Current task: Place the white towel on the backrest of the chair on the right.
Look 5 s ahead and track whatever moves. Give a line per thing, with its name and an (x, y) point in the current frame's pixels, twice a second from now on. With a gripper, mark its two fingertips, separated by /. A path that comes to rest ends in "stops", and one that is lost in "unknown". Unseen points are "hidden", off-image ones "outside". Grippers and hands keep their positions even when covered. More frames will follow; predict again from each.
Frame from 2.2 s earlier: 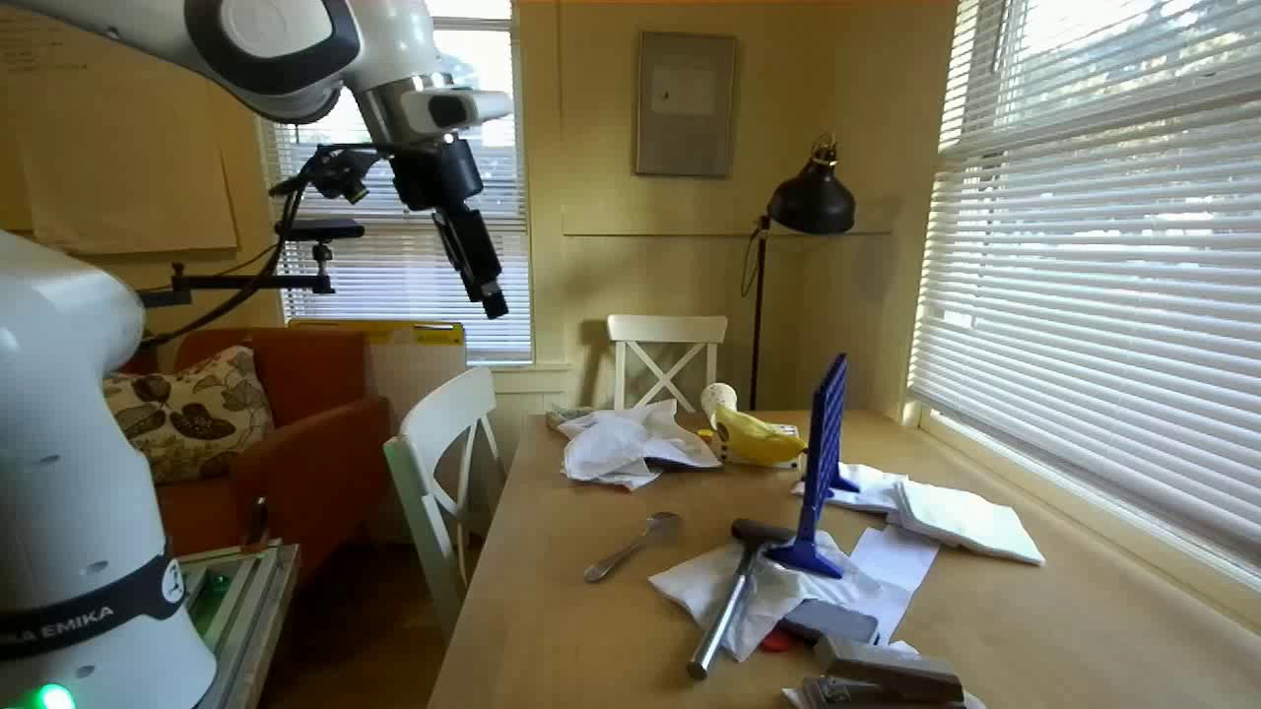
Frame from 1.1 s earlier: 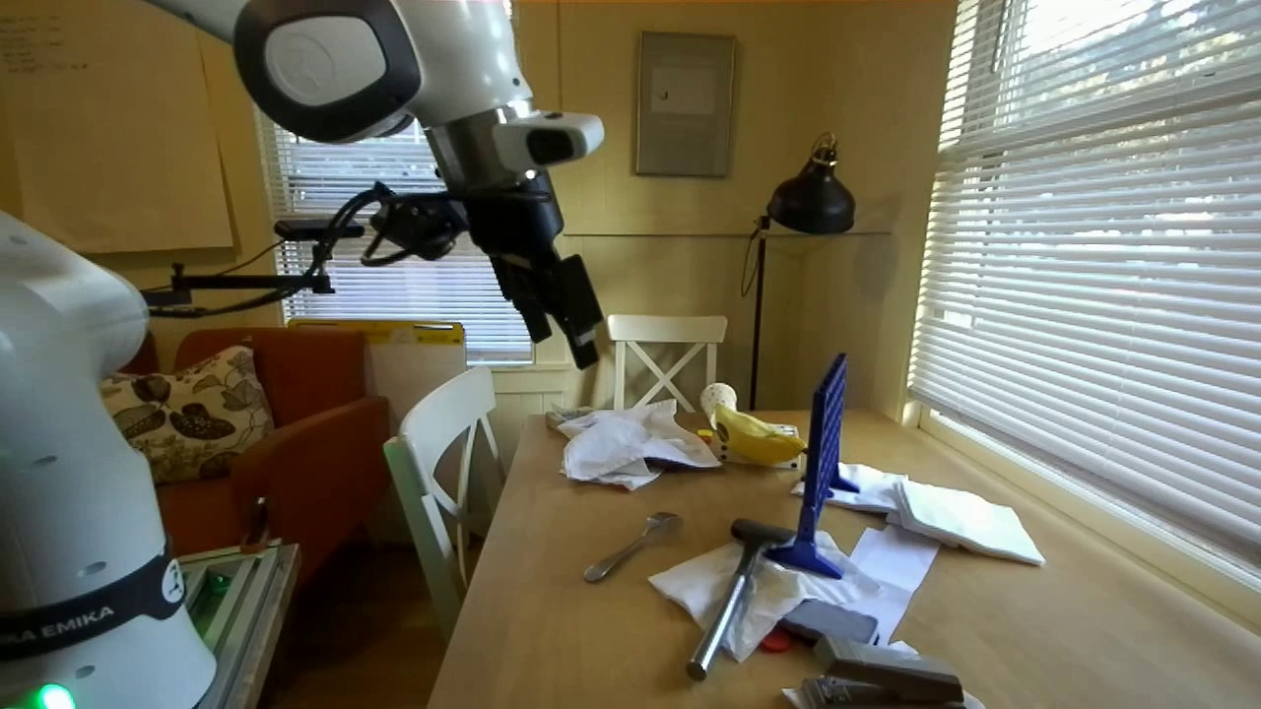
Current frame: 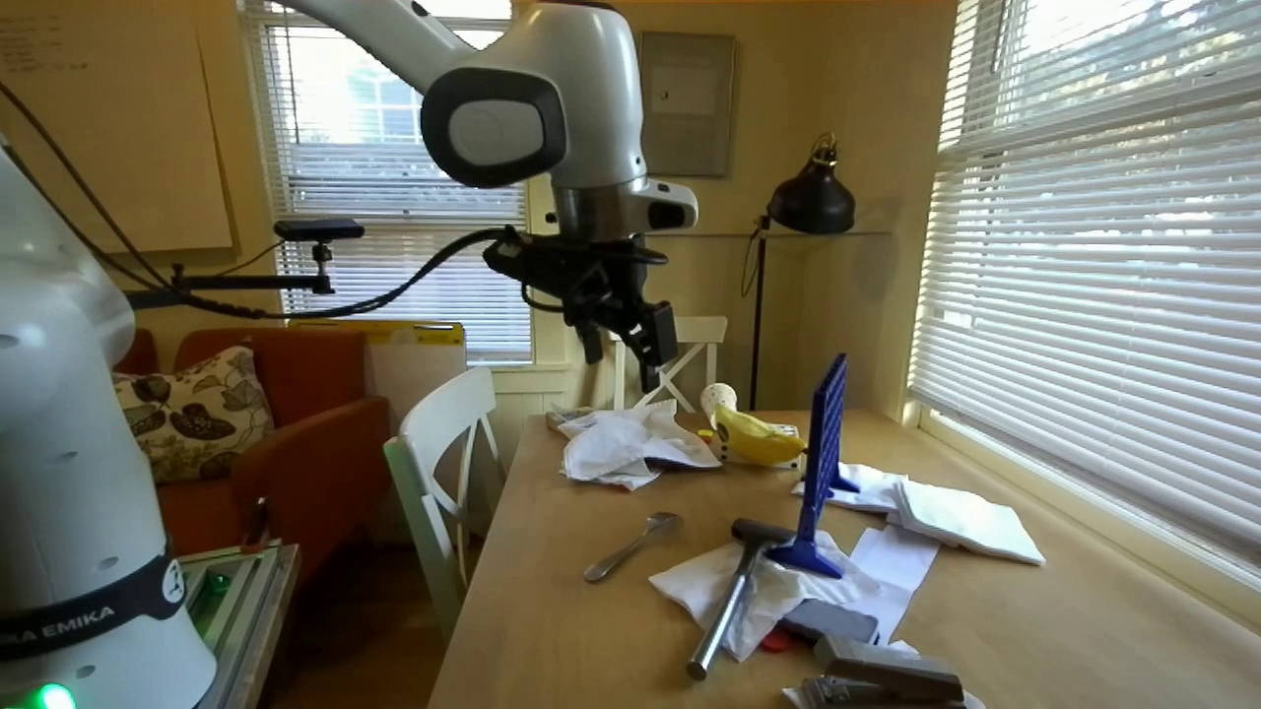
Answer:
gripper: (651, 389)/(599, 364) (684, 397)/(637, 369) (683, 399)/(637, 373) (683, 402)/(638, 375) (673, 420)/(634, 391) (642, 439)/(618, 406) (637, 440)/(618, 406) (641, 451)/(618, 417) (652, 461)/(629, 427) (652, 461)/(638, 439) (654, 460)/(648, 451)

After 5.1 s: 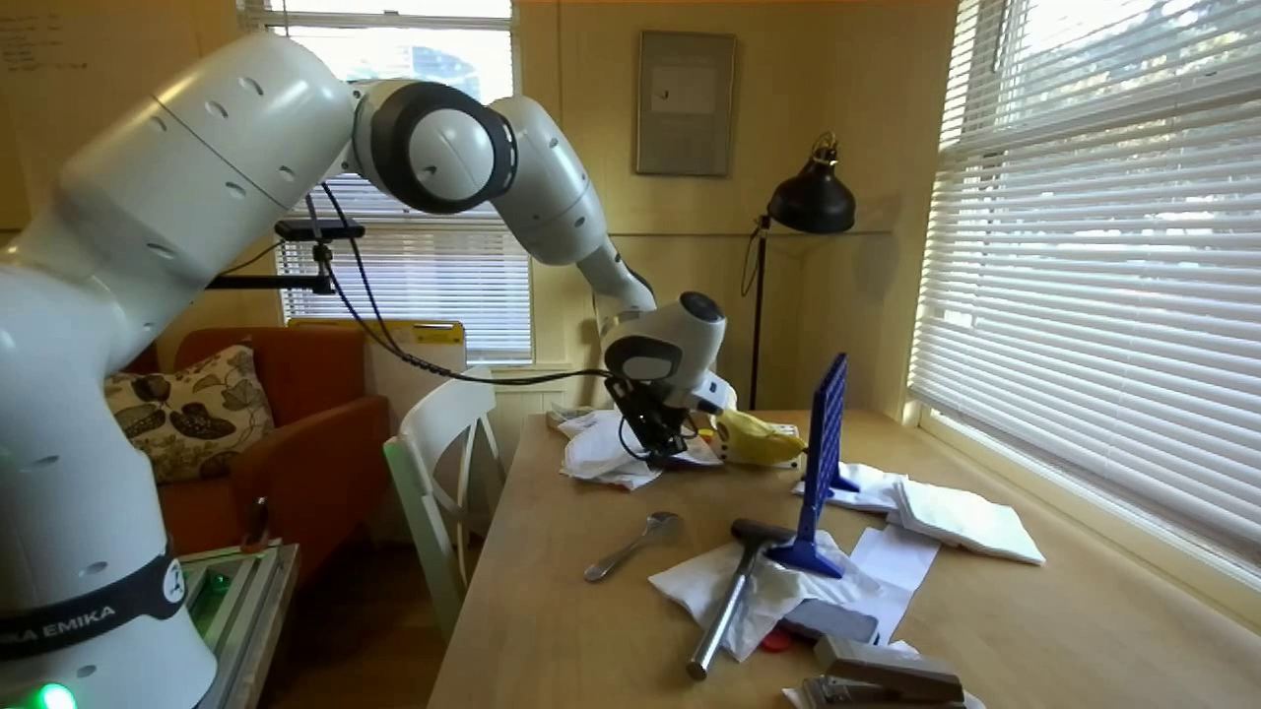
white towel: (630, 441) (629, 436) (628, 415) (609, 394) (574, 396) (534, 403) (500, 409) (497, 400) (465, 392) (452, 388) (452, 388)
gripper: (654, 459)/(649, 452) (651, 449)/(650, 448) (637, 390)/(635, 390) (601, 336)/(599, 335) (556, 325)/(555, 324) (502, 336)/(501, 335) (502, 336)/(501, 335) (493, 325)/(492, 324) (440, 307)/(439, 306) (420, 308)/(419, 307) (424, 315)/(422, 314)

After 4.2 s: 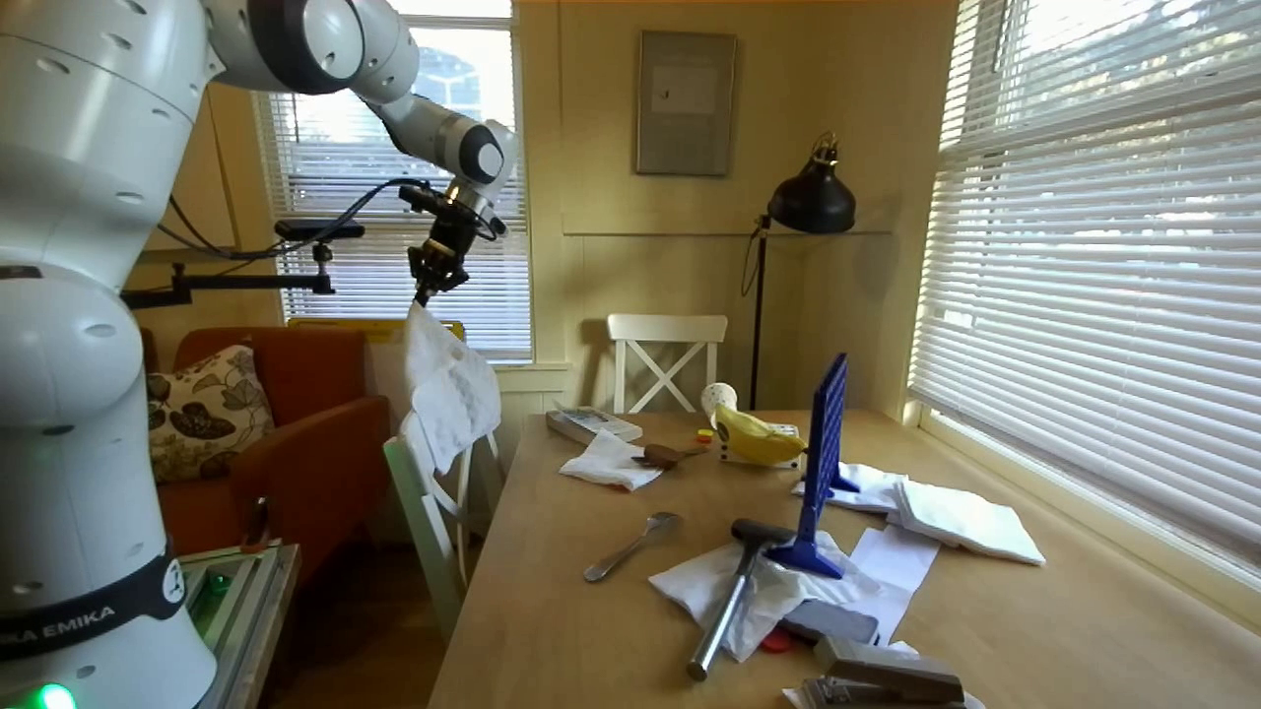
white towel: (451, 388) (452, 388) (453, 388) (452, 387) (435, 378) (429, 374) (386, 367) (305, 384) (323, 364) (324, 372) (335, 399)
gripper: (422, 307)/(421, 306) (421, 308)/(420, 307) (423, 322)/(422, 321) (398, 338)/(397, 337) (368, 338)/(367, 337) (381, 331)/(380, 331) (342, 292)/(342, 291) (332, 291)/(331, 291) (315, 283)/(315, 283) (304, 277)/(304, 277) (335, 298)/(334, 298)

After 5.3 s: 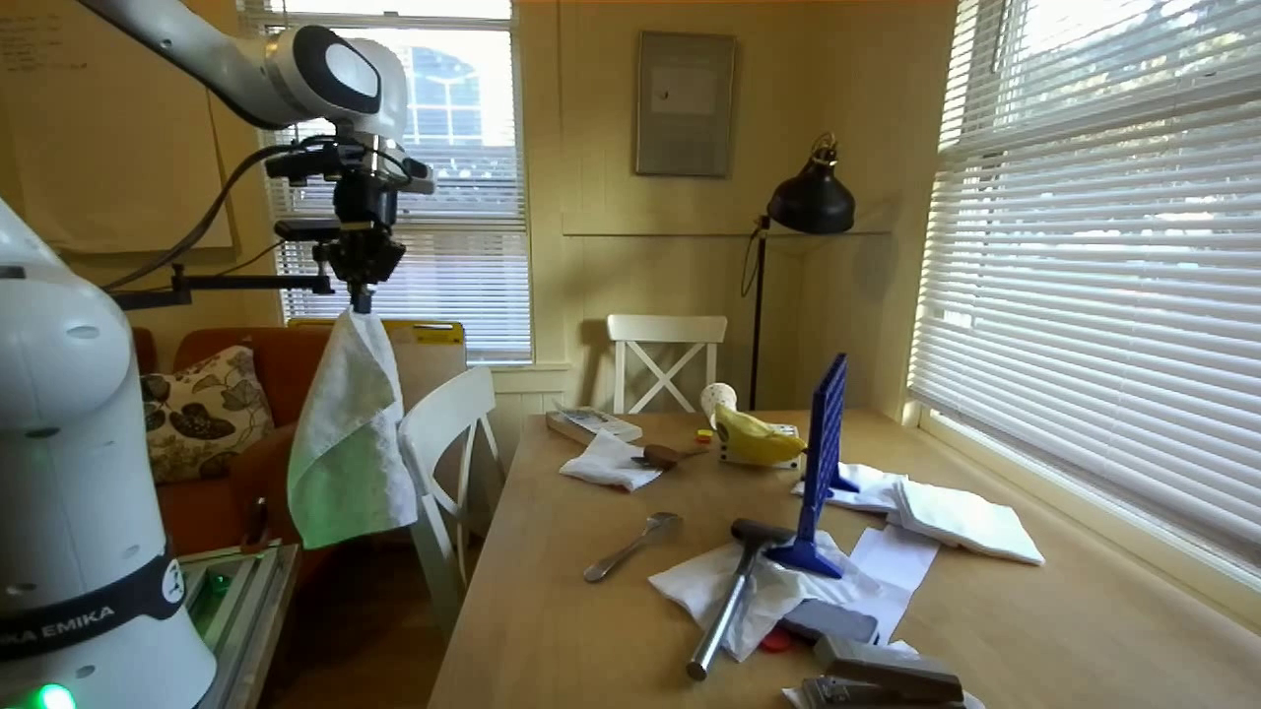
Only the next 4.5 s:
white towel: (351, 441) (362, 425) (392, 407) (423, 389) (431, 395) (433, 402) (436, 404) (438, 405) stops
gripper: (365, 311)/(364, 311) (398, 309)/(396, 309) (475, 304)/(473, 304) (478, 312)/(476, 313) (483, 332)/(481, 333) (513, 344)/(511, 345) (528, 361)/(526, 361) (528, 368)/(527, 369) (536, 382)/(534, 382) (521, 389)/(519, 389)

